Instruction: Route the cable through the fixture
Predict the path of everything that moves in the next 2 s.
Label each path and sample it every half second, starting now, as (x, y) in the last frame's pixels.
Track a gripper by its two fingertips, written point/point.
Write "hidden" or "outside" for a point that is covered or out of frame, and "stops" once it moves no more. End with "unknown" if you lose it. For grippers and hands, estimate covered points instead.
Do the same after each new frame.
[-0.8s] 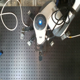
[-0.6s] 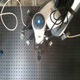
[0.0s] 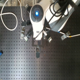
robot gripper: (38, 25)/(38, 26) (40, 28)/(40, 30) (40, 30)/(40, 32) (40, 31)/(40, 32) (40, 29)/(39, 31)

